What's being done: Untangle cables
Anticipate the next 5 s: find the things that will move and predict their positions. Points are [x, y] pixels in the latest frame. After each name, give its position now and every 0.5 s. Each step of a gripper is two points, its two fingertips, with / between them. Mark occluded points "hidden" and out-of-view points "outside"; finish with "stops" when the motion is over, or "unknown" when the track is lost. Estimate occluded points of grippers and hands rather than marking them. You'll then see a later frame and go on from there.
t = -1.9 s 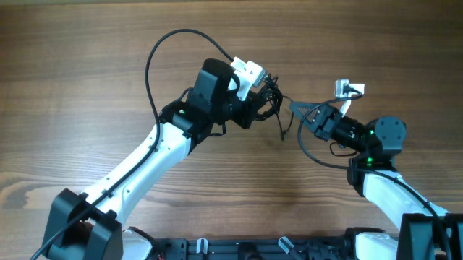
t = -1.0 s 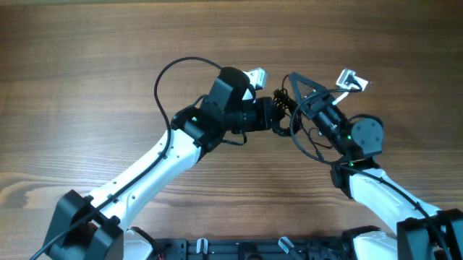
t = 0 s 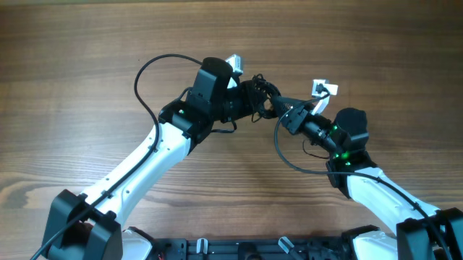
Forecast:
tangled black cables: [264, 96] [255, 90] [261, 93] [266, 95] [270, 97] [265, 96] [272, 108] [279, 120] [286, 119] [295, 109] [303, 100]
robot's left gripper: [265, 96]/[265, 96] [248, 84]/[249, 84] [247, 84]/[247, 84] [254, 92]/[254, 93] [261, 84]/[261, 84] [262, 92]/[263, 92] [260, 99]/[260, 99] [264, 105]/[264, 106] [276, 112]/[282, 122] [231, 101]/[250, 94] [262, 110]/[286, 131]
robot's right gripper: [272, 98]/[277, 98] [255, 125]/[273, 113] [270, 120]/[270, 120] [273, 119]/[283, 112] [272, 130]/[275, 123] [275, 117]/[287, 108] [275, 121]/[278, 115] [284, 118]/[292, 99] [285, 113]/[285, 113] [294, 101]/[294, 101] [308, 99]/[309, 99]

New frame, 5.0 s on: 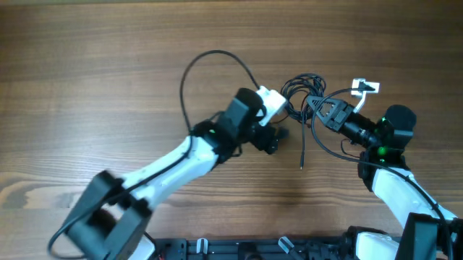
tangled black cables: [303, 100] [312, 99] [316, 99] [317, 99] [314, 103] [305, 111] [296, 119] [301, 118] [302, 116] [289, 115] [292, 114]
robot's left gripper: [262, 110]/[286, 131] [256, 102]/[285, 108] [273, 111]/[296, 98] [288, 97]/[306, 99] [284, 97]/[284, 97] [294, 85]/[294, 85] [298, 85]/[298, 85] [307, 96]/[307, 96] [317, 116]/[317, 116] [293, 88]/[293, 88] [296, 96]/[296, 96]
robot's right gripper: [308, 99]/[309, 99] [321, 98]/[321, 98] [322, 98]/[322, 99] [323, 99]/[323, 100] [323, 109]/[323, 109] [299, 118]/[299, 119] [299, 119]/[300, 120] [304, 117]/[304, 117] [303, 117]/[304, 117] [296, 113]/[296, 113] [296, 113]/[296, 113]

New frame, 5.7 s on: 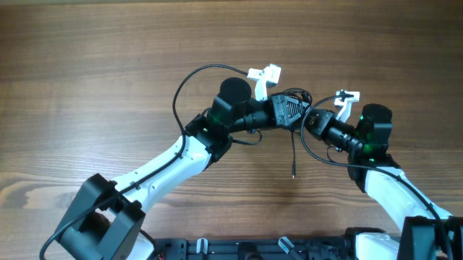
tangled black cables: [297, 113] [294, 112] [291, 112] [290, 108] [297, 102] [298, 98] [299, 99] [303, 105] [284, 132] [280, 142] [250, 118]
robot's left gripper: [309, 107]/[309, 107] [290, 99]/[290, 99] [274, 105]/[296, 103] [241, 126]/[271, 122] [231, 119]/[263, 109] [270, 105]/[302, 114] [278, 130]/[278, 130] [271, 143]/[293, 152] [242, 123]/[271, 146] [265, 143]/[271, 151] [242, 122]/[242, 122]
robot's right gripper: [298, 112]/[298, 112] [294, 112]/[294, 112] [291, 112]/[292, 112] [292, 111]/[292, 112] [305, 101]/[304, 102] [306, 99]/[305, 100] [314, 95]/[313, 96] [341, 80]/[341, 82] [292, 130]/[292, 130] [280, 139]/[279, 139] [278, 122]/[284, 116]

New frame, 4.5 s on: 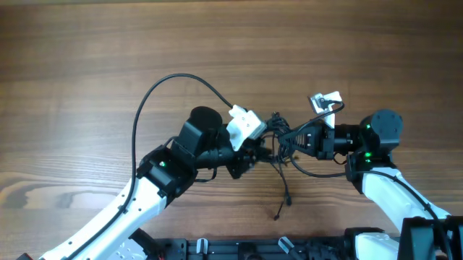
tangled black cables: [280, 142] [250, 118] [255, 115] [260, 112] [263, 110] [261, 114] [271, 125] [274, 139] [278, 119] [270, 107] [264, 114]
robot's left gripper: [265, 143]/[271, 151] [242, 122]/[242, 122] [254, 113]/[254, 113] [257, 112]/[257, 112] [259, 115]/[260, 115] [243, 103]/[243, 103] [268, 116]/[268, 116] [255, 95]/[258, 97] [232, 98]/[258, 102] [262, 105]/[262, 105] [253, 100]/[253, 100]
robot's right gripper: [280, 139]/[279, 139] [278, 122]/[284, 116] [264, 126]/[265, 124] [271, 131]/[278, 108] [273, 124]/[273, 121] [277, 143]/[276, 120] [275, 128]/[278, 113] [273, 141]/[273, 140] [282, 105]/[283, 105] [275, 119]/[275, 119] [276, 121]/[278, 116]

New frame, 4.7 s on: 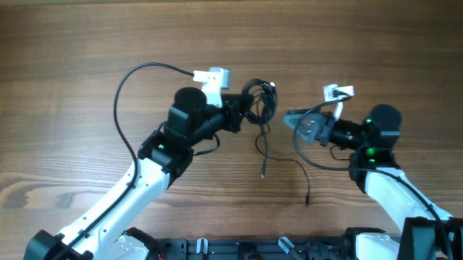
tangled black cables: [263, 110] [265, 116] [262, 110] [261, 106] [279, 113] [271, 117] [264, 121] [246, 113] [254, 130] [262, 144] [272, 149]
robot's left gripper: [254, 99]/[254, 99] [258, 104]/[259, 104] [247, 89]/[248, 89] [250, 92]/[250, 92] [275, 111]/[275, 111] [281, 120]/[281, 120] [245, 105]/[245, 105] [241, 105]/[241, 105] [246, 125]/[246, 125] [251, 137]/[251, 137] [262, 149]/[262, 149]
robot's right gripper: [283, 119]/[286, 114] [272, 118]/[274, 113] [273, 125]/[280, 108] [266, 128]/[266, 128] [272, 121]/[272, 121] [263, 111]/[265, 110] [298, 107]/[305, 99] [327, 97]/[338, 120] [294, 122]/[301, 103] [280, 132]/[284, 107] [272, 128]/[278, 105]

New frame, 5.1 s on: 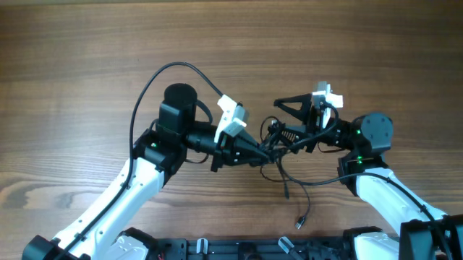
tangled black cables: [274, 149] [279, 174] [261, 152] [270, 154] [270, 154] [264, 153] [259, 131] [260, 134] [253, 126] [258, 129] [266, 138]
robot's left gripper: [268, 156]/[268, 156] [273, 172]/[273, 173] [260, 145]/[260, 145] [269, 160]/[269, 160] [277, 172]/[277, 173] [263, 156]/[263, 156] [257, 122]/[257, 122] [263, 126]/[263, 126] [255, 114]/[255, 114] [260, 116]/[260, 116] [273, 144]/[273, 145]
robot's right gripper: [269, 127]/[276, 102] [332, 76]/[344, 76] [300, 129]/[305, 103] [277, 133]/[282, 107] [293, 86]/[310, 77] [348, 86]/[361, 104] [306, 128]/[312, 111] [273, 114]/[287, 101] [296, 99]/[310, 93] [270, 113]/[286, 95] [300, 90]/[325, 92]

